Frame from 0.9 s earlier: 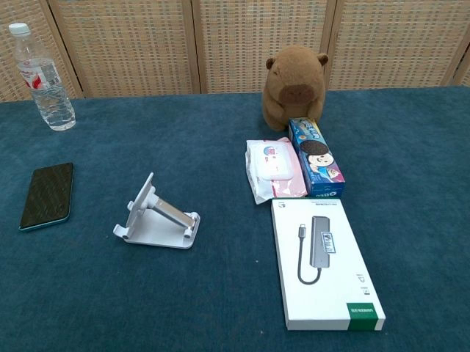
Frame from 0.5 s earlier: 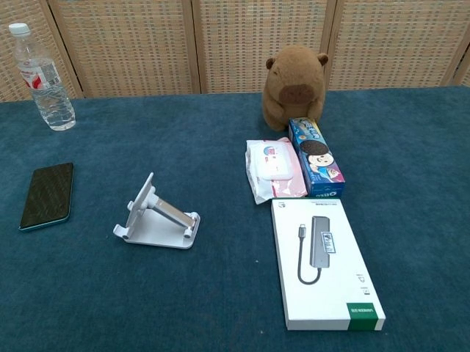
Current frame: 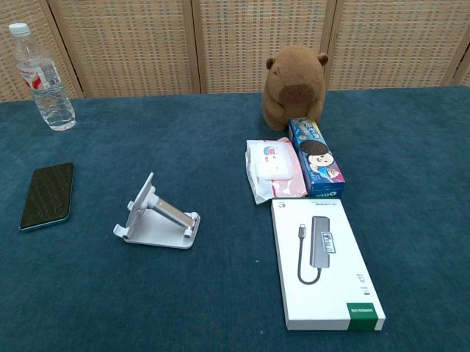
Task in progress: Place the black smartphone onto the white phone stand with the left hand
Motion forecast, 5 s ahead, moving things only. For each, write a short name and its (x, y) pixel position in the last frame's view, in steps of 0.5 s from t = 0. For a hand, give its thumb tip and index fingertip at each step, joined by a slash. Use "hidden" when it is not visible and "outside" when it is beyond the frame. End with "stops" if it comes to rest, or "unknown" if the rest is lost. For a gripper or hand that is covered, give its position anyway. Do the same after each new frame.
black smartphone with teal back: (48, 196) (48, 196) (48, 196) (48, 196) (58, 194) (68, 190) (72, 189) stops
left robot hand: outside (0, 185)/(24, 110) (10, 224)/(54, 147) (13, 226)/(57, 153) (35, 224)/(79, 151) (60, 217)/(104, 144) (57, 207)/(107, 138) (55, 206)/(106, 151) (61, 209)/(111, 164) (64, 210)/(112, 172) (65, 211)/(106, 180)

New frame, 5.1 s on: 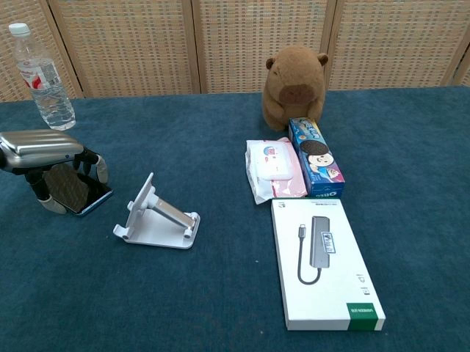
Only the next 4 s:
black smartphone with teal back: (74, 188) (75, 175) (76, 133) (77, 130) (77, 143) (109, 169) (123, 178) (128, 183) (139, 186)
left robot hand: (65, 211)/(104, 182) (68, 197)/(104, 164) (67, 153)/(99, 111) (67, 146)/(96, 96) (68, 149)/(94, 102) (101, 175)/(125, 128) (118, 185)/(138, 138) (123, 190)/(141, 143) (120, 185)/(132, 106)

